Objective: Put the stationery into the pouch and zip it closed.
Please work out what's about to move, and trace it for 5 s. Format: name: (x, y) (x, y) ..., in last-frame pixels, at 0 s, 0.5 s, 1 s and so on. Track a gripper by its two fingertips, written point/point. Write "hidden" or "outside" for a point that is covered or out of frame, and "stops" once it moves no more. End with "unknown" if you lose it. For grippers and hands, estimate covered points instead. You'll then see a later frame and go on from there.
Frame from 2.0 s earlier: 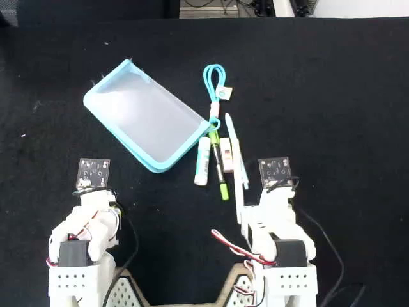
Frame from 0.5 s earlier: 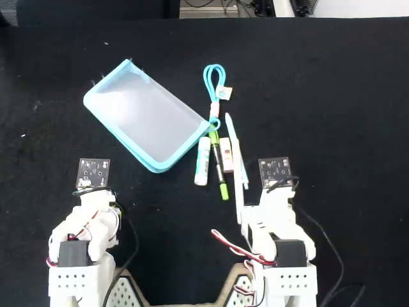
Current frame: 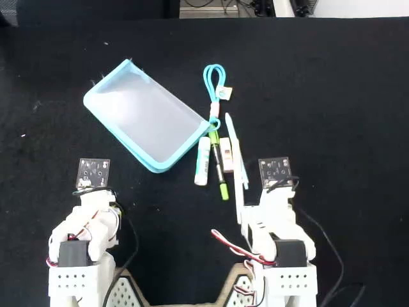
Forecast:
left gripper: (110, 206)/(115, 207) (110, 206)/(115, 207) (110, 206)/(115, 207) (110, 206)/(115, 207) (103, 197)/(108, 198) (85, 176)/(90, 176) (67, 155)/(73, 153) (65, 144)/(77, 141) (74, 140)/(96, 135) (86, 141)/(114, 135) (89, 137)/(115, 133)
right gripper: (257, 205)/(263, 205) (257, 205)/(263, 205) (257, 205)/(263, 205) (257, 205)/(263, 205) (255, 204)/(262, 203) (251, 201)/(258, 200) (246, 198)/(253, 196) (251, 180)/(261, 176) (262, 150)/(276, 145) (231, 121)/(246, 115) (197, 129)/(211, 124)

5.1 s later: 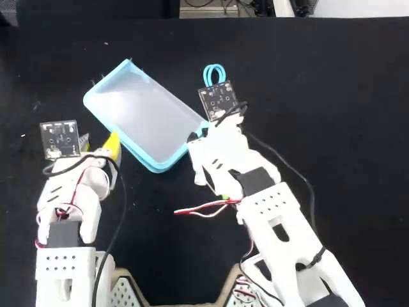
translucent pouch with blue zipper: (146, 116) (146, 116) (146, 116) (146, 116) (143, 116) (138, 116) (144, 116) (149, 121) (140, 129) stops
left gripper: (88, 136)/(115, 132) (97, 141)/(122, 145) (108, 142)/(133, 147) (119, 143)/(144, 150) (124, 143)/(148, 151) (124, 143)/(148, 151) (124, 143)/(148, 151) (117, 143)/(142, 150) (101, 141)/(126, 146) (109, 142)/(134, 147) (113, 143)/(138, 148)
right gripper: (194, 133)/(207, 128) (211, 133)/(226, 130) (211, 128)/(226, 125) (212, 122)/(227, 121) (207, 119)/(222, 117) (203, 118)/(217, 115) (209, 119)/(220, 116) (208, 127)/(218, 125) (183, 147)/(195, 143) (198, 139)/(212, 135) (196, 145)/(209, 140)

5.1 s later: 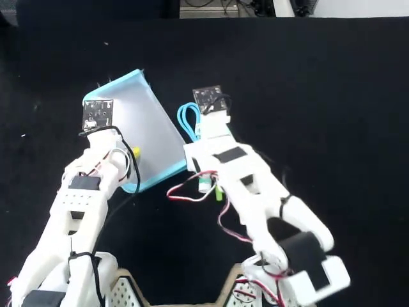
translucent pouch with blue zipper: (137, 131) (135, 129) (133, 128) (131, 127) (133, 126) (135, 125) (138, 123) (169, 143) (176, 149) (181, 152) (181, 152)
left gripper: (113, 143)/(138, 148) (113, 143)/(138, 148) (113, 143)/(138, 148) (113, 143)/(138, 148) (111, 143)/(136, 147) (107, 143)/(133, 144) (104, 143)/(130, 141) (107, 146)/(134, 146) (125, 154)/(150, 162) stops
right gripper: (194, 147)/(207, 142) (185, 144)/(199, 138) (177, 141)/(191, 135) (180, 141)/(190, 137) (184, 138)/(191, 136) (189, 133)/(195, 130) (194, 127)/(200, 124) (263, 169)/(269, 167) (277, 184)/(283, 182) (277, 184)/(285, 180) (256, 191)/(267, 175)

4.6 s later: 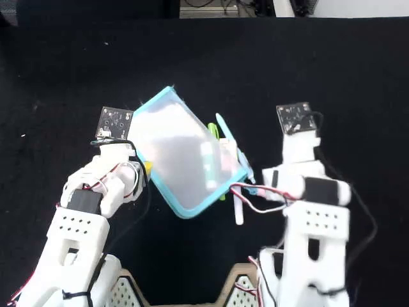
translucent pouch with blue zipper: (181, 152) (181, 152) (180, 152) (180, 153) (181, 157) (181, 157) (181, 157) (183, 153) (173, 133) (169, 130) (161, 139)
left gripper: (125, 155)/(150, 162) (125, 155)/(150, 162) (111, 150)/(137, 156) (109, 149)/(134, 154) (109, 149)/(134, 154) (109, 149)/(134, 154) (109, 149)/(134, 154) (109, 149)/(134, 154) (107, 148)/(134, 152) (106, 146)/(134, 149) (99, 143)/(126, 142)
right gripper: (271, 185)/(281, 180) (252, 192)/(263, 174) (243, 198)/(256, 179) (244, 199)/(256, 179) (246, 203)/(257, 185) (249, 206)/(259, 189) (248, 201)/(253, 193) (253, 175)/(256, 169) (228, 129)/(231, 123) (189, 96)/(192, 90) (146, 90)/(145, 83)

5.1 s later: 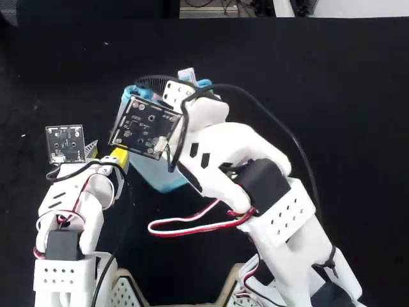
translucent pouch with blue zipper: (160, 141) (134, 147) (135, 177) (137, 179) (134, 177) (132, 176) (133, 176) (134, 177) (142, 167) (150, 157) (155, 152)
left gripper: (97, 142)/(125, 141) (52, 137)/(83, 130) (50, 128)/(56, 124) (74, 128)/(82, 126) (92, 136)/(107, 149) (103, 140)/(123, 163) (105, 140)/(123, 161) (107, 139)/(124, 160) (99, 141)/(113, 154) (90, 142)/(103, 148) (84, 140)/(102, 142)
right gripper: (137, 89)/(136, 82) (125, 116)/(127, 109) (132, 147)/(134, 139) (137, 165)/(138, 155) (137, 165)/(137, 155) (136, 165)/(137, 156) (136, 166)/(136, 156) (135, 166)/(136, 156) (143, 149)/(145, 139) (150, 132)/(153, 121) (156, 124)/(160, 114)

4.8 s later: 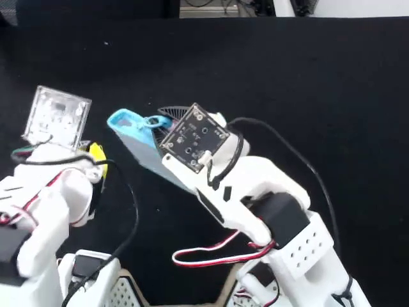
translucent pouch with blue zipper: (155, 152) (154, 153) (152, 154) (151, 156) (145, 156) (127, 141) (122, 140) (123, 137) (119, 136) (119, 140) (119, 141)
left gripper: (84, 143)/(96, 144) (84, 135)/(111, 139) (89, 127)/(124, 135) (109, 126)/(131, 137) (117, 133)/(126, 141) (96, 133)/(99, 139) (84, 140)/(87, 146) (85, 136)/(88, 142) (80, 134)/(83, 141) (79, 138)/(82, 144) (80, 139)/(83, 145)
right gripper: (155, 122)/(158, 111) (157, 128)/(162, 118) (160, 133)/(165, 124) (160, 133)/(165, 125) (161, 133)/(165, 125) (168, 131)/(172, 122) (178, 127)/(183, 118) (186, 130)/(195, 120) (209, 136)/(228, 127) (223, 136)/(245, 129) (208, 150)/(228, 141)

